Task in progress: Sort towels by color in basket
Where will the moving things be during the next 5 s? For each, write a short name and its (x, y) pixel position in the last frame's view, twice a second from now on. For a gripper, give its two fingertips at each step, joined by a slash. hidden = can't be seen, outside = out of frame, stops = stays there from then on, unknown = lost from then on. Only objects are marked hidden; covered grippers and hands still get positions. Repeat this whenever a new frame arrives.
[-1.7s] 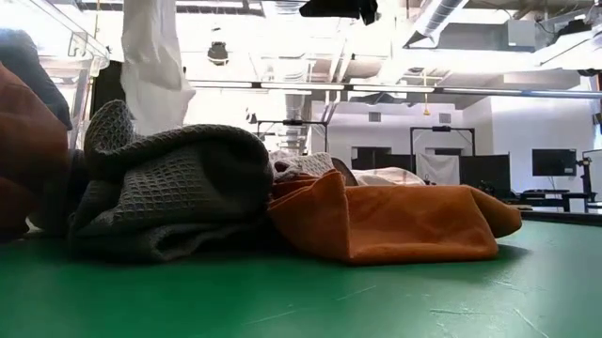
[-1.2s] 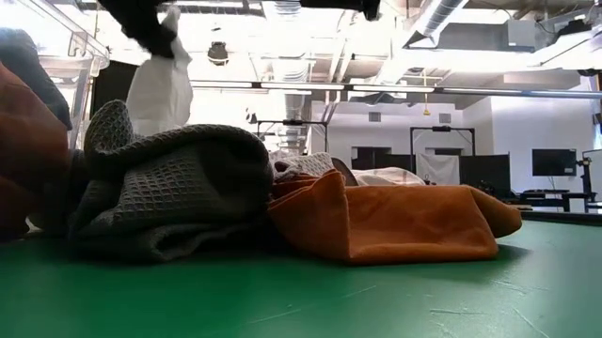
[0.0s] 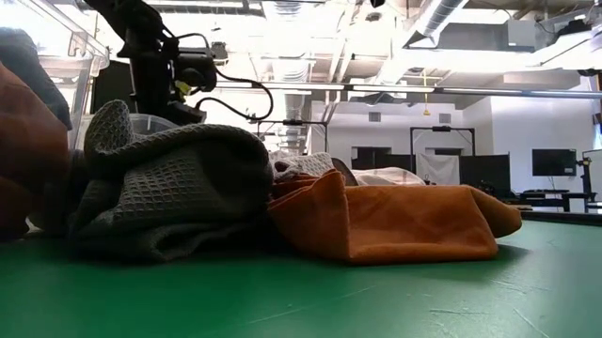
white checked towel: (378, 180) (378, 180) (378, 180) (362, 167) (344, 152) (325, 133) (309, 92) (308, 86) (297, 83) (250, 74) (198, 65)
robot's left gripper: (157, 176)/(154, 177) (159, 137)/(150, 142) (193, 76)/(192, 74) (207, 66)/(200, 60) (206, 58)/(200, 50) (243, 49)/(237, 38) (282, 21)/(280, 1) (294, 9)/outside outside outside outside
robot's right gripper: outside outside (331, 85)/(340, 89) (360, 166)/(367, 165) (357, 212)/(360, 210) (314, 77)/(314, 77) outside outside outside outside/(336, 6) (339, 57)/(349, 67)

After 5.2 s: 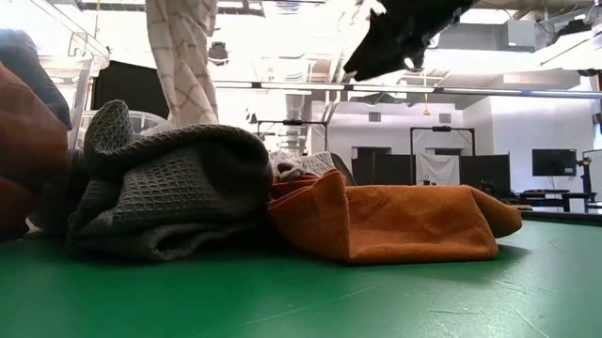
white checked towel: (183, 62) (161, 89) (144, 114) (146, 128) stops
robot's left gripper: outside (136, 49)/(137, 49) (129, 123)/(128, 123) (131, 167)/(131, 168) (123, 188)/(121, 188) (127, 150)/(117, 152) (170, 105)/(162, 105) (209, 123)/(193, 124) (214, 132)/(190, 135) (194, 164)/(167, 165) (184, 166)/(175, 166)
robot's right gripper: (345, 69)/(355, 78) (340, 64)/(352, 74) (339, 57)/(350, 68) (337, 44)/(348, 58) (337, 41)/(347, 56) (337, 45)/(348, 58) (354, 40)/(364, 52) (351, 72)/(364, 77) (351, 71)/(364, 76) (366, 58)/(380, 62) (372, 49)/(385, 52)

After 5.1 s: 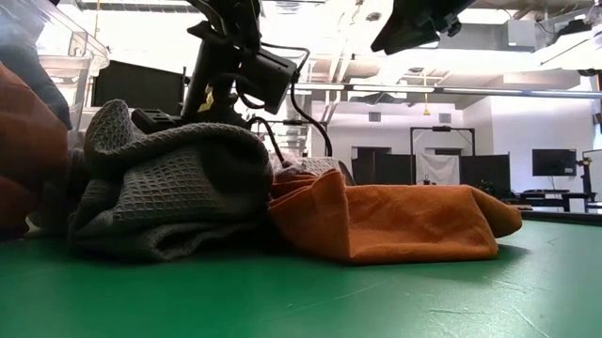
white checked towel: (150, 127) (202, 117) (165, 99) (150, 126) (150, 129) (147, 125) (147, 124) (141, 123) (158, 111) (154, 101) (140, 121)
robot's left gripper: (181, 166)/(179, 166) (240, 108)/(240, 108) (180, 62)/(180, 62) (118, 131)/(118, 131) (123, 168)/(121, 169) (165, 103)/(162, 102) (212, 122)/(210, 122) (195, 160)/(189, 163) (219, 127)/(219, 127) (187, 68)/(187, 68) (122, 121)/(122, 121)
robot's right gripper: (372, 49)/(385, 52) (382, 40)/(399, 40) (383, 36)/(400, 37) (382, 30)/(399, 32) (382, 30)/(399, 32) (382, 30)/(399, 32) (382, 31)/(399, 32) (382, 32)/(399, 33) (382, 31)/(399, 33) (382, 30)/(398, 32) (382, 24)/(398, 27)

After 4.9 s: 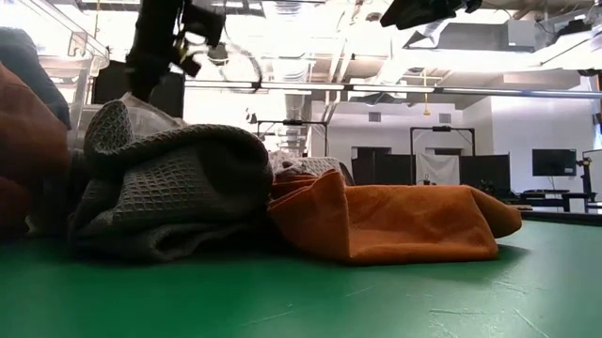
white checked towel: (139, 120) (142, 125) (144, 129) (146, 131) (145, 116) (141, 99) (132, 103) (139, 103) (161, 96) (170, 92) (172, 94)
clear plastic basket: (134, 154) (138, 153) (143, 152) stops
robot's left gripper: (137, 112)/(137, 112) (92, 160)/(92, 160) (128, 192)/(128, 192) (142, 192)/(135, 193) (157, 129)/(147, 126) (162, 111)/(149, 116) (175, 107)/(152, 109) (186, 80)/(168, 87) (197, 56)/(181, 66) (207, 42)/(199, 53) (207, 46)/(201, 57)
robot's right gripper: (382, 24)/(398, 27) (381, 23)/(398, 27) (381, 23)/(397, 26) (381, 23)/(397, 26) (381, 22)/(397, 25) (381, 23)/(397, 27) (381, 24)/(397, 27) (378, 27)/(394, 30) (371, 28)/(386, 33) (245, 1)/(261, 16) (185, 10)/(206, 24)

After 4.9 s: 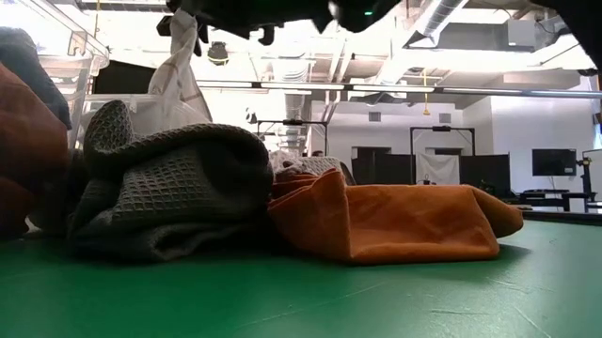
white checked towel: (175, 90) (160, 110) (149, 127) (149, 127) (149, 127) (149, 128) (149, 129) (149, 129) (148, 129) (142, 129) (137, 129)
robot's left gripper: (207, 46)/(201, 57) (206, 44)/(200, 54) (198, 22)/(193, 34) (188, 50)/(181, 41) (164, 136)/(160, 133) (132, 184)/(130, 184) (157, 140)/(155, 139) (140, 170)/(137, 169) (148, 97)/(145, 95) (164, 165)/(161, 165) (177, 117)/(175, 117)
robot's right gripper: (190, 4)/(210, 19) (186, 59)/(190, 61) (188, 117)/(188, 117) (189, 75)/(204, 82) (264, 74)/(273, 83) (270, 67)/(279, 76) (295, 45)/(302, 55) (299, 46)/(307, 56) (304, 48)/(311, 57) (311, 48)/(317, 55) (306, 43)/(313, 51)

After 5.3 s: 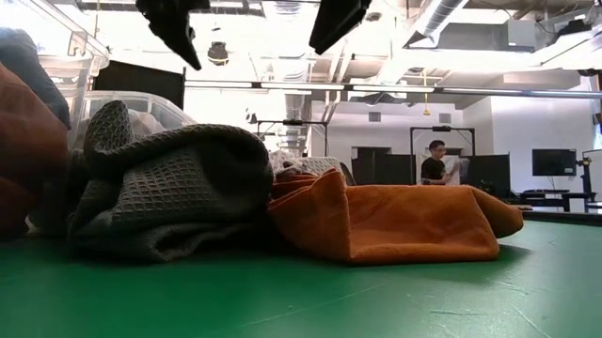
light grey waffle towel: (311, 174) (311, 174) (311, 174) (317, 172) (339, 148) (340, 77) (355, 60) (369, 44) (356, 36) (348, 29) (348, 28)
robot's left gripper: (201, 70)/(199, 68) (221, 45)/(220, 42) (231, 36)/(229, 32) (220, 47)/(218, 45) (218, 54)/(215, 52) (259, 34)/(256, 33) (277, 26)/(275, 18) (298, 35)/(298, 24) (333, 2)/outside outside outside
robot's right gripper: (312, 47)/(318, 54) (336, 62)/(345, 71) (339, 112)/(349, 113) (313, 186)/(326, 181) (319, 182)/(320, 182) (354, 18)/(355, 19) outside outside outside outside outside

